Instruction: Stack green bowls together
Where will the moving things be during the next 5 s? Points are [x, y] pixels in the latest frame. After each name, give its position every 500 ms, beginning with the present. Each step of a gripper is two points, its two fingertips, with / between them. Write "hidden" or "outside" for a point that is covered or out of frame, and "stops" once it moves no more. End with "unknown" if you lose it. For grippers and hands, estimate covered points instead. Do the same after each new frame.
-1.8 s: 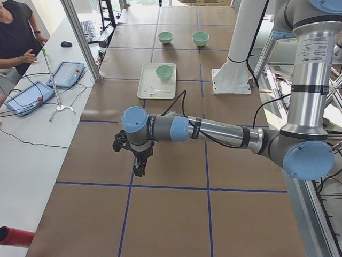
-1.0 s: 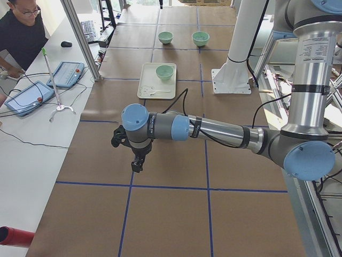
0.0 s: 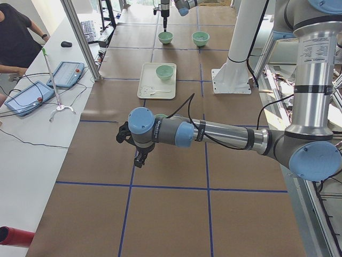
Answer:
green bowl: [166, 37] [166, 37] [165, 37] [165, 44] [166, 57] [166, 63] [166, 68] stops
robot's left gripper: [143, 163]/[152, 146] [142, 161]/[151, 144] [142, 161]/[151, 144] [141, 159]/[151, 143] [139, 154]/[149, 138] [139, 153]/[149, 137] [140, 153]/[149, 137] [140, 153]/[149, 137] [140, 153]/[149, 137] [142, 151]/[150, 135] [151, 138]/[155, 124]
robot's right gripper: [164, 31]/[164, 27] [165, 34]/[165, 30] [164, 34]/[164, 33] [162, 37]/[162, 37] [166, 55]/[166, 54] [169, 61]/[170, 61] [168, 64]/[168, 64] [167, 65]/[167, 64] [166, 65]/[166, 64] [164, 65]/[167, 62] [158, 50]/[162, 47]

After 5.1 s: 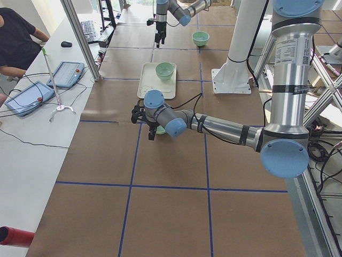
green bowl: [160, 124] [160, 124] [159, 120] [158, 114] [155, 89] [157, 72] [163, 67] [164, 68] [164, 69] [165, 69] hidden
robot's left gripper: [153, 138]/[156, 123] [155, 138]/[157, 125] [159, 139]/[161, 129] [159, 130]/[160, 129] [152, 97]/[152, 97] [159, 73]/[159, 72] [164, 72]/[164, 71] [165, 73]/[165, 73] [165, 74]/[165, 72] [166, 80]/[165, 69] [154, 91]/[156, 79]
robot's right gripper: [157, 47]/[161, 44] [157, 39]/[160, 35] [158, 38]/[161, 34] [157, 35]/[160, 31] [158, 29]/[161, 25] [159, 28]/[161, 24] [159, 28]/[161, 24] [159, 28]/[161, 24] [159, 28]/[161, 24] [159, 27]/[161, 23] [158, 20]/[159, 15]

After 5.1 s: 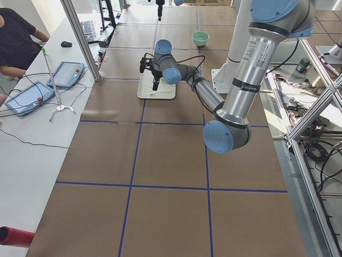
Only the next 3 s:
robot's left gripper: [151, 95]/[155, 83] [136, 132]/[146, 120] [135, 167]/[146, 152] [141, 171]/[148, 154] [141, 173]/[148, 155] [143, 176]/[149, 158] [146, 177]/[151, 159]
robot's right gripper: [159, 18]/[159, 14] [159, 9]/[158, 4] stops

